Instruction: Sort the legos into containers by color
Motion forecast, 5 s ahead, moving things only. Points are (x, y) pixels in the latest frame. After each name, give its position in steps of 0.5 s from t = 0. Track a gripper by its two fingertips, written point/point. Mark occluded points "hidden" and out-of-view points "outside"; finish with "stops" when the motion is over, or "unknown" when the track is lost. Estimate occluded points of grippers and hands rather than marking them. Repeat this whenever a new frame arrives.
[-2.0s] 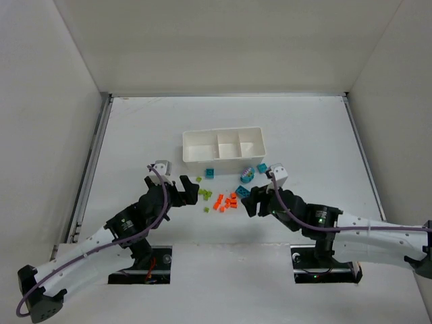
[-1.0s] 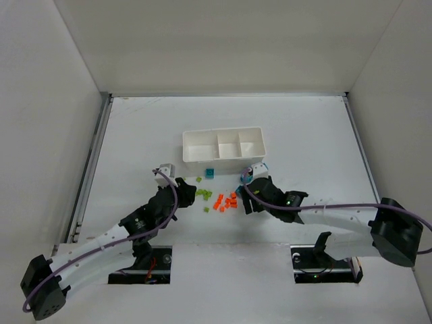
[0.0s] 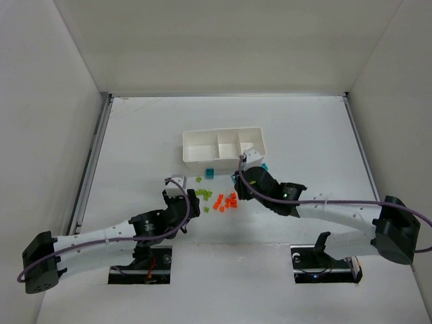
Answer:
long teal brick: (238, 180) (231, 143) (230, 153) stops
small lime green lego: (197, 193) hidden hidden hidden hidden hidden hidden hidden hidden hidden (191, 160)
robot's left gripper: (185, 198)/(198, 198) (186, 188)/(200, 188) (194, 189)/(204, 189) (191, 191)/(199, 191) (192, 189)/(197, 188) (191, 185)/(196, 184) (191, 157)/(196, 155) (193, 150)/(202, 148) (191, 162)/(202, 160) (200, 201)/(213, 203) (199, 209)/(212, 211)
robot's right gripper: (236, 185)/(243, 182) (227, 149)/(235, 149) (235, 155)/(243, 155) (232, 203)/(241, 201) (228, 211)/(236, 208) (227, 210)/(238, 207) (233, 209)/(245, 207) (242, 194)/(255, 194) (243, 181)/(258, 182) (241, 175)/(261, 176) (239, 172)/(258, 173)

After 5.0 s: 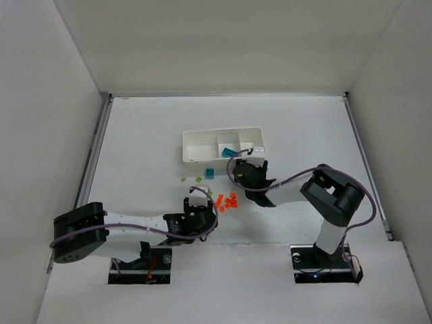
robot's left gripper: (199, 210)/(210, 212) (199, 210)/(209, 211) (202, 208)/(210, 209) (203, 208)/(210, 209) (205, 207)/(210, 208) (199, 197)/(203, 196) (194, 167)/(199, 166) (198, 177)/(206, 177) (204, 208)/(211, 209) (206, 207)/(210, 207) (194, 166)/(198, 165)
robot's right gripper: (240, 170)/(256, 171) (241, 180)/(256, 180) (237, 178)/(253, 178) (230, 158)/(246, 157) (225, 147)/(240, 146) (223, 144)/(242, 143) (234, 157)/(248, 157) (235, 182)/(249, 180) (236, 183)/(250, 181) (238, 184)/(251, 183) (240, 185)/(250, 185)

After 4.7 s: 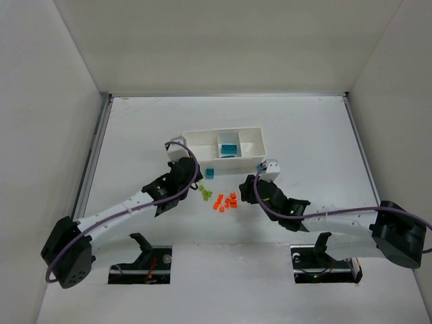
square teal brick: (210, 173) (210, 173) (210, 173) (210, 173) hidden (217, 177) (224, 176) (225, 177) (228, 166) hidden hidden
robot's left gripper: (194, 165)/(198, 165) (195, 151)/(201, 149) (186, 152)/(198, 149) (178, 181)/(189, 178) (183, 195)/(194, 193) (187, 195)/(198, 194) (196, 185)/(205, 184) (199, 184)/(204, 184) (200, 182)/(205, 182) (199, 180)/(204, 180) (198, 169)/(202, 168)
robot's right gripper: (240, 185)/(250, 185) (235, 193)/(246, 192) (212, 185)/(225, 182) (204, 181)/(220, 179) (208, 174)/(215, 174) (215, 180)/(223, 179) (221, 179)/(229, 178) (222, 181)/(229, 180) (226, 173)/(233, 172) (228, 150)/(239, 150) (234, 155)/(240, 155)

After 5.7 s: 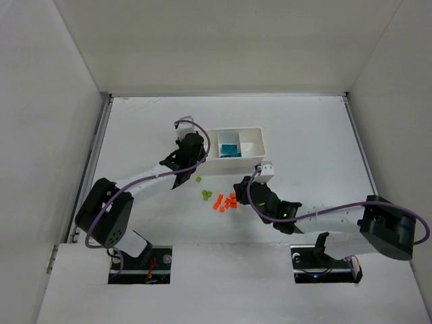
robot's left gripper: (197, 146)/(201, 145) (195, 148)/(205, 146) (197, 168)/(206, 167) (195, 174)/(204, 174) (191, 178)/(200, 177) (190, 181)/(200, 181) (196, 190)/(206, 191) (193, 186)/(203, 186) (193, 178)/(203, 178) (199, 177)/(203, 177) (200, 177)/(204, 177)
robot's right gripper: (234, 185)/(240, 184) (239, 183)/(249, 183) (258, 174)/(274, 179) (254, 167)/(270, 171) (257, 165)/(271, 169) (254, 167)/(264, 169) (243, 180)/(253, 181) (239, 181)/(249, 181) (238, 181)/(249, 180) (237, 178)/(247, 177) (231, 154)/(242, 153)

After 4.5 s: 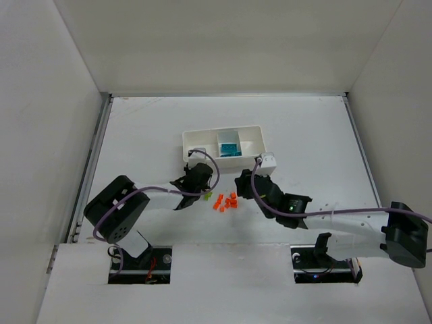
robot's left gripper: (199, 177)/(203, 177) (200, 177)/(204, 177) (199, 174)/(203, 174) (201, 151)/(206, 151) (201, 144)/(206, 143) (198, 147)/(208, 145) (197, 180)/(206, 181) (202, 192)/(211, 193) (201, 195)/(211, 196) stops
robot's right gripper: (237, 178)/(247, 177) (231, 154)/(242, 153) (226, 146)/(239, 145) (236, 173)/(239, 172) (229, 201)/(239, 199) (230, 206)/(241, 203) (230, 201)/(239, 199) (229, 197)/(239, 196) (232, 194)/(237, 193) (235, 188)/(240, 187) (256, 151)/(260, 151)

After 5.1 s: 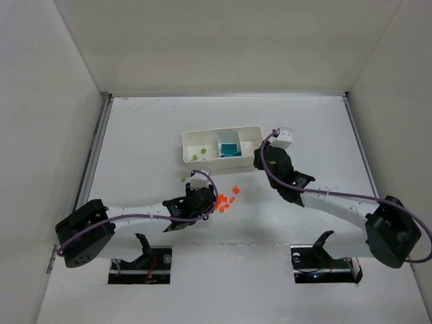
robot's left gripper: (201, 197)/(211, 199) (199, 199)/(209, 200) (201, 199)/(209, 200) (205, 195)/(209, 196) (203, 181)/(207, 181) (199, 153)/(202, 152) (198, 152)/(207, 150) (196, 183)/(206, 183) (198, 192)/(208, 192) (200, 193)/(209, 193) (203, 193)/(213, 193)
robot's right gripper: (256, 151)/(260, 151) (252, 144)/(257, 144) (251, 142)/(260, 143) (246, 168)/(252, 168) (233, 188)/(243, 186) (232, 191)/(242, 190) (231, 190)/(238, 189) (233, 186)/(236, 185) (253, 145)/(256, 146) (249, 138)/(259, 139) (241, 152)/(250, 152)

